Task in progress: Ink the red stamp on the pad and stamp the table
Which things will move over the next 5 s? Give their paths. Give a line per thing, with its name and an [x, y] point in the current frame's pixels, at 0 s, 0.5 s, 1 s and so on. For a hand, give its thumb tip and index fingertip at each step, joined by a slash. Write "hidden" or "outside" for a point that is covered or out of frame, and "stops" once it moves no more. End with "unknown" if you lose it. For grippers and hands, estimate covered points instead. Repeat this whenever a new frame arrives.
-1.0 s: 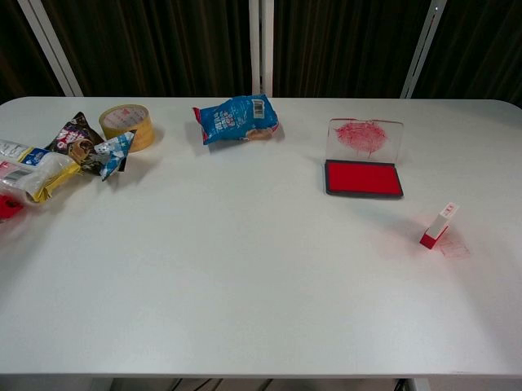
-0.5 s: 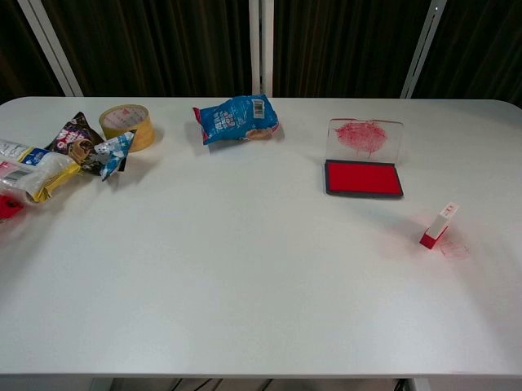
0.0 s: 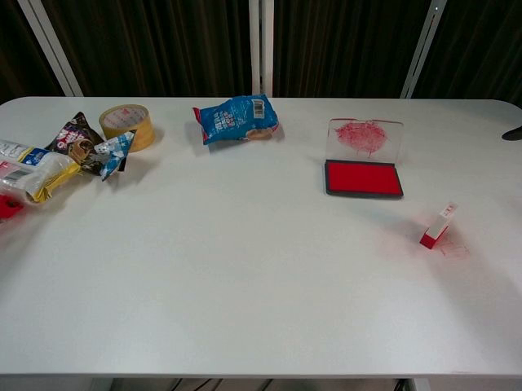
red and white stamp: [439, 226] [439, 226] [439, 226] [439, 226] [439, 226] [437, 225] [439, 219] [439, 200] [420, 179] [395, 154] [388, 160]
black and silver robot hand: [520, 200]/[503, 136] [494, 231]/[436, 173] [463, 233]/[434, 205] [449, 230]/[428, 208] [445, 231]/[432, 218] [443, 229]/[432, 218] [443, 223]/[433, 210] [444, 204]/[435, 191] [423, 179]/[414, 167] [396, 151]/[389, 140] [387, 158]/[381, 146]

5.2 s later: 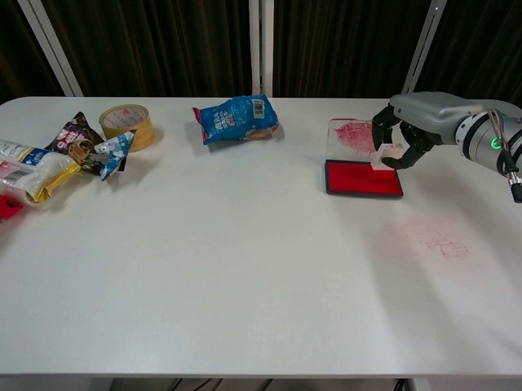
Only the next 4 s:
red and white stamp: [385, 162] [384, 165] [383, 163] [389, 161] [425, 182] [439, 218] [440, 225] stops
black and silver robot hand: [383, 160]/[378, 149] [381, 163]/[375, 152] [379, 163]/[374, 151] [387, 159]/[381, 148] [425, 182]/[417, 169] [440, 219]/[432, 207] [442, 227]/[432, 215] [443, 231]/[431, 218] [455, 237]/[405, 175]

